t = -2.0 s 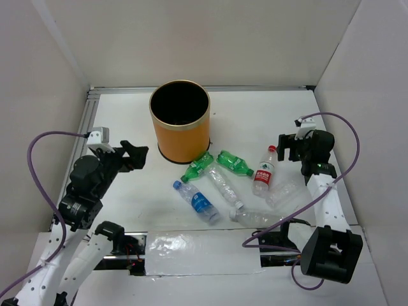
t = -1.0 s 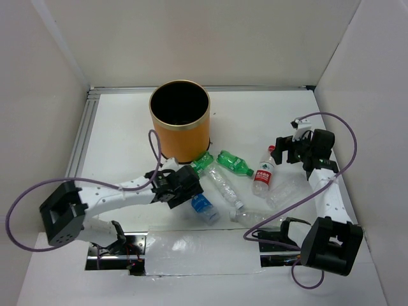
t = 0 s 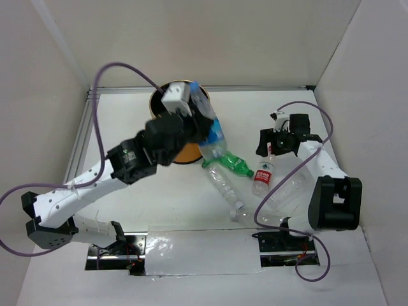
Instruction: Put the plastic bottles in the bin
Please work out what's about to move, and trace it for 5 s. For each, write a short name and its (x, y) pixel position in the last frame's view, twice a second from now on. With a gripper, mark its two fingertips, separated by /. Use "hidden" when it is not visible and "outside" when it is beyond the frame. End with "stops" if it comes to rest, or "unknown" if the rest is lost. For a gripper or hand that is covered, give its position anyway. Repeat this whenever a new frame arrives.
blue-label bottle: (208, 124) (176, 111) hidden (181, 125) (183, 124) (184, 124) (184, 124) hidden (184, 124) stops
red-label bottle: (264, 173) (264, 173) (267, 173) (248, 99) (180, 86) (189, 120) (191, 125) stops
green bottle: (234, 163) (234, 163) (234, 163) (234, 163) (234, 163) (237, 162) (248, 158) (243, 160) (239, 161) (237, 118) (206, 73)
slim clear bottle: (225, 186) (225, 186) (225, 186) (225, 186) (225, 186) (230, 184) (228, 185) (188, 113) (187, 109) (184, 110) (182, 111)
clear bottle with white cap: (258, 218) (258, 218) (258, 218) (258, 218) (258, 218) (258, 218) (255, 216) (254, 207) (254, 204) stops
robot's left gripper: (207, 119)/(212, 120) (155, 86)/(173, 83) (182, 104)/(207, 108) (184, 187)/(204, 187) (205, 186)/(224, 183) (219, 186)/(236, 182) (225, 182)/(235, 184) (173, 93)/(186, 91) (156, 96)/(179, 92) (191, 154)/(205, 161) (231, 188)/(240, 207)
robot's right gripper: (256, 152)/(271, 150) (260, 156)/(278, 155) (263, 163)/(268, 163) (243, 93)/(249, 88) (167, 80)/(172, 66) (212, 87)/(225, 75) (246, 134)/(256, 131) (244, 153)/(258, 148) (234, 164)/(246, 158) (238, 154)/(247, 151) (207, 77)/(212, 62)

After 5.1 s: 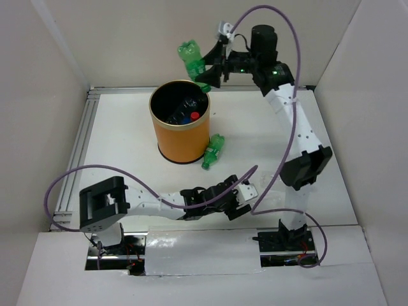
green bottle: (194, 65) (169, 120) (169, 120) hidden hidden (168, 121) stops
clear bottle with white cap: (256, 203) (258, 201) (241, 175) (190, 86) (183, 110) (183, 115) (183, 115) (183, 117) (188, 121) stops
clear bottle with white cap: (287, 183) (287, 183) (287, 183) (287, 183) (286, 181) (280, 159) (225, 74) (172, 93) (173, 106) (179, 108) (175, 108)
robot's left gripper: (237, 189)/(245, 208) (246, 196)/(251, 214) (231, 180)/(239, 195) (172, 92)/(190, 94) (170, 103)/(192, 107) (210, 155)/(223, 166) (205, 187)/(217, 198) (204, 191)/(218, 203) (215, 170)/(230, 183) (213, 141)/(228, 152) (207, 147)/(215, 152)
robot's right gripper: (195, 78)/(199, 63) (195, 93)/(202, 78) (280, 108)/(284, 105) (275, 175)/(282, 157) (275, 196)/(277, 178) (277, 158)/(279, 151) (217, 74)/(218, 65) (168, 95)/(167, 86) (194, 83)/(199, 64) (285, 116)/(296, 110) (287, 138)/(293, 134)

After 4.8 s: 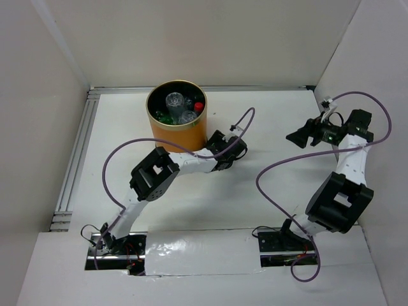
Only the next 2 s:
green bottle: hidden hidden (151, 78) (156, 100) (165, 111)
clear bottle with white cap: (175, 108) (175, 108) (175, 108) (177, 108) (184, 108)
robot's left gripper: (206, 143)/(218, 150) (227, 136)/(238, 143) (141, 68)/(156, 64) (148, 88)/(164, 84) (141, 90)/(164, 85)
robot's right gripper: (286, 136)/(297, 130) (282, 147)/(292, 140) (280, 156)/(286, 151) (275, 161)/(283, 154) (278, 156)/(291, 150)

